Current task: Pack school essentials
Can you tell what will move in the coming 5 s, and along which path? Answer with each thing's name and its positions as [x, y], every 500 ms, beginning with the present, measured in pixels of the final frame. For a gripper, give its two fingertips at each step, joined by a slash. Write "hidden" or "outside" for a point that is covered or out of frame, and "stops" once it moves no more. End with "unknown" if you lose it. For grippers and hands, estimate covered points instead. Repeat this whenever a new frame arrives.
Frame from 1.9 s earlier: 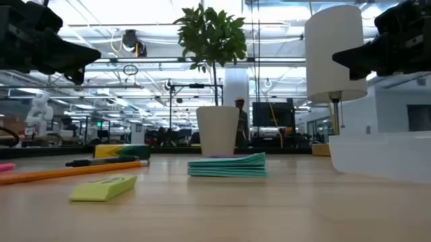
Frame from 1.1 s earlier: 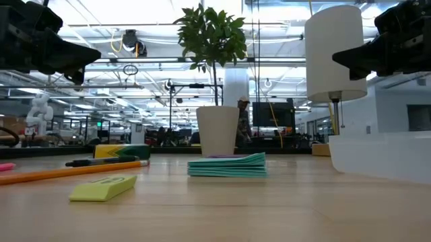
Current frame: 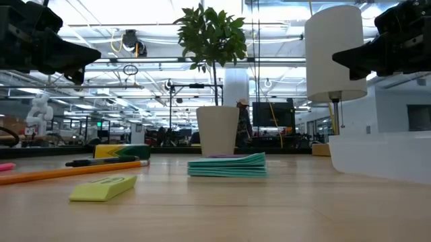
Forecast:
robot's left gripper: [100, 55]/[98, 54] [100, 55]/[98, 54] [100, 55]/[98, 54] [104, 57]/[102, 56] [108, 49]/[107, 47] outside outside outside outside stops
robot's right gripper: [335, 62]/[335, 62] [335, 62]/[335, 62] [335, 62]/[335, 62] [333, 63]/[333, 63] [330, 65]/[330, 65] [330, 64]/[330, 64] [330, 64]/[330, 64] [330, 63]/[330, 63] [334, 14]/[334, 14] outside outside

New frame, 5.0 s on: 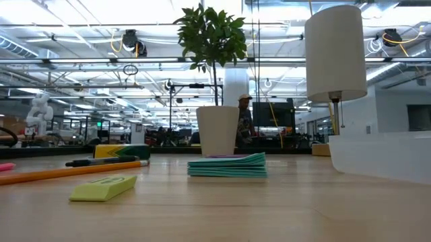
robot's left gripper: outside outside outside outside [130, 35]/[141, 27] [130, 70]/[143, 66] [109, 108]/[121, 107] [105, 142]/[119, 142] [106, 157]/[119, 157] [110, 164]/[116, 164] [113, 165]/[117, 165]

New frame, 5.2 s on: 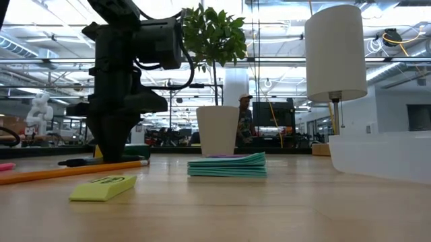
black pen: [101, 161] [113, 123] [119, 86] [127, 44] hidden hidden [160, 1] [162, 1] [167, 1] [171, 1] [171, 1]
robot's left gripper: [113, 163]/[116, 163] [126, 128]/[129, 127] [130, 87]/[133, 85] [136, 53]/[137, 50] outside outside outside outside outside stops

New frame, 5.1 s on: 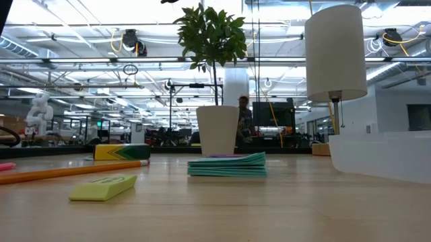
black pen: [170, 1] [199, 1] hidden hidden hidden hidden hidden hidden hidden hidden [415, 173]
robot's right gripper: outside outside outside outside outside outside outside outside outside outside outside/[415, 0]

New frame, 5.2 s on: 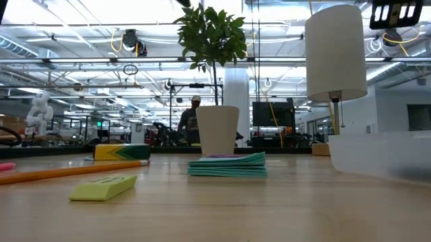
orange pencil: [73, 171] [73, 171] [73, 171] [73, 171] [73, 171] [73, 171] [75, 171] [88, 158] [113, 126] [138, 94] hidden
robot's left gripper: [189, 8]/outside [133, 62]/[154, 48] [110, 109]/[135, 101] [102, 139]/[120, 135] [92, 152]/[108, 149] [78, 174]/[92, 173] [79, 179]/[87, 181] [86, 178]/[87, 178] [103, 157]/[105, 157] [144, 104]/[147, 102] [214, 35]/[218, 32]

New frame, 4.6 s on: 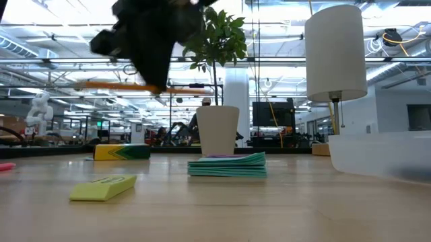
robot's left gripper: [157, 91]/[161, 90] [225, 23]/[228, 20] outside outside outside outside outside outside outside outside outside

